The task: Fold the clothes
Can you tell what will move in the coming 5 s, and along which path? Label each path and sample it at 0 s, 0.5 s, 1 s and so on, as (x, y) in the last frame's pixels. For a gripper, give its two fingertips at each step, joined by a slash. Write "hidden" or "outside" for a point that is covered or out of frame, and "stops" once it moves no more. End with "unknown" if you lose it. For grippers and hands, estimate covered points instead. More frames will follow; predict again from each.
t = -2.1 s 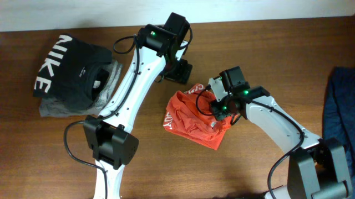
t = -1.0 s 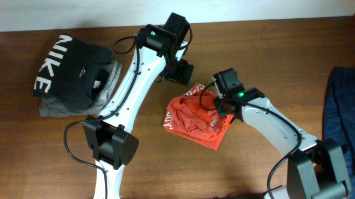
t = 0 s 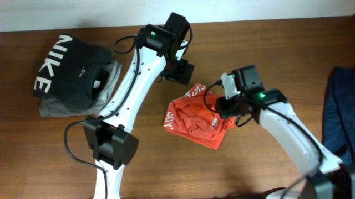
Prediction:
robot's right gripper: (215, 108)/(223, 106) (211, 110)/(214, 109) (223, 105)/(223, 105) (244, 101)/(244, 101) (235, 107)/(243, 106) (205, 121)/(214, 116) (211, 122)/(211, 122) (208, 119)/(215, 116) (208, 123)/(209, 122) (213, 125)/(214, 124) (204, 123)/(210, 120)

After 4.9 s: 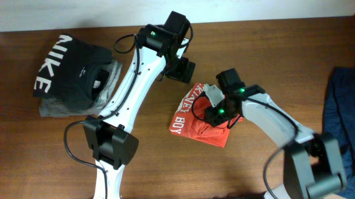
robot's left gripper: (160, 70)/(186, 77) (160, 69)/(186, 77) (160, 69)/(186, 77) (160, 69)/(186, 77) (160, 69)/(186, 77) (160, 69)/(186, 77) (161, 68)/(187, 75) (180, 61)/(201, 75) (194, 80)/(206, 89) (197, 77)/(197, 77) (197, 80)/(205, 84)
robot's right gripper: (204, 121)/(211, 118) (205, 126)/(205, 126) (216, 127)/(216, 127) (226, 136)/(227, 136) (227, 145)/(235, 143) (227, 106)/(230, 106) (231, 101)/(235, 102) (240, 104)/(240, 104) stops

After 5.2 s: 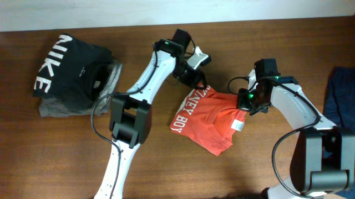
red T-shirt with white lettering: (209, 118) (206, 113) (204, 110) (205, 110) (205, 110) (205, 111) (205, 111) (207, 111) (209, 116) (211, 120) (212, 120)
robot's left gripper: (200, 84)/(206, 87) (199, 80)/(199, 80) (183, 74)/(192, 76) (188, 89)/(190, 90) (188, 90)/(188, 90) (183, 91)/(189, 93) (175, 96)/(184, 97) (161, 88)/(161, 88) (160, 82)/(162, 82) (176, 93)/(179, 94) (180, 107)/(183, 107)
robot's right gripper: (240, 107)/(240, 107) (240, 107)/(240, 107) (236, 106)/(246, 107) (229, 101)/(235, 102) (224, 112)/(224, 112) (228, 115)/(231, 115) (226, 114)/(229, 114) (221, 84)/(221, 84) (231, 120)/(232, 120) (225, 107)/(225, 107) (223, 99)/(224, 99)

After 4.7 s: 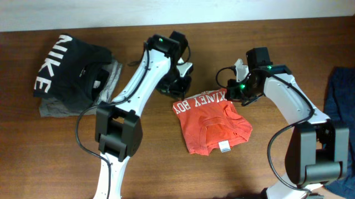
red T-shirt with white lettering: (211, 120) (212, 120) (201, 115) (194, 111) (194, 111) (194, 111) (195, 112) (197, 112) stops
robot's left gripper: (180, 99)/(183, 100) (181, 109)/(181, 109) (168, 96)/(168, 96) (162, 92)/(170, 91) (173, 109)/(176, 109) (168, 111)/(173, 111) (168, 111)/(173, 111) (166, 111)/(171, 111) (166, 104)/(173, 105) (143, 96)/(162, 90) (163, 114)/(179, 105)
robot's right gripper: (225, 96)/(226, 96) (225, 101)/(225, 101) (239, 103)/(239, 103) (215, 94)/(222, 93) (224, 103)/(224, 103) (214, 99)/(225, 97) (215, 104)/(215, 104) (222, 99)/(230, 99) (219, 91)/(219, 91) (214, 101)/(214, 101) (215, 112)/(215, 112)

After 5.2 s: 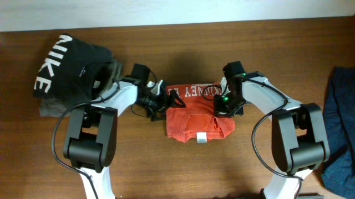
red T-shirt with white lettering: (199, 112) (201, 112) (203, 113) (204, 113) (205, 113) (205, 113) (206, 113) (193, 99) (162, 65) (130, 31) (93, 31)
robot's left gripper: (170, 117)/(185, 106) (179, 116)/(190, 109) (186, 114)/(199, 108) (189, 112)/(203, 107) (187, 115)/(202, 109) (185, 113)/(199, 106) (189, 112)/(200, 108) (194, 112)/(195, 112) (181, 96)/(183, 95) (131, 16)/(133, 15) (71, 38)/(73, 37)
robot's right gripper: (217, 115)/(217, 115) (217, 116)/(217, 116) (217, 116)/(217, 116) (217, 116)/(217, 116) (218, 116)/(218, 116) (218, 116)/(218, 116) (218, 116)/(218, 116) (218, 116)/(218, 116) (230, 99)/(230, 99) (235, 83)/(235, 83) (236, 88)/(236, 88)

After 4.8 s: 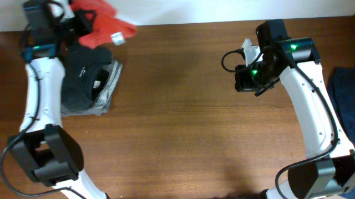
red T-shirt with white lettering: (101, 21) (81, 47) (70, 62) stops
robot's left gripper: (86, 18)/(88, 17) (67, 70)/(69, 68) (42, 94)/(48, 85) (37, 71)/(51, 62) (60, 70)/(100, 87) (64, 83)/(102, 89) (65, 83)/(102, 88) (66, 83)/(103, 89) stops
robot's right gripper: (236, 87)/(236, 87) (236, 88)/(236, 88) (237, 88)/(237, 88) (236, 86)/(237, 86) (245, 70)/(255, 66) (250, 106)/(284, 93) (252, 98)/(287, 88) (255, 82)/(295, 66) (238, 125)/(268, 115) (233, 126)/(260, 118) (233, 126)/(260, 118)

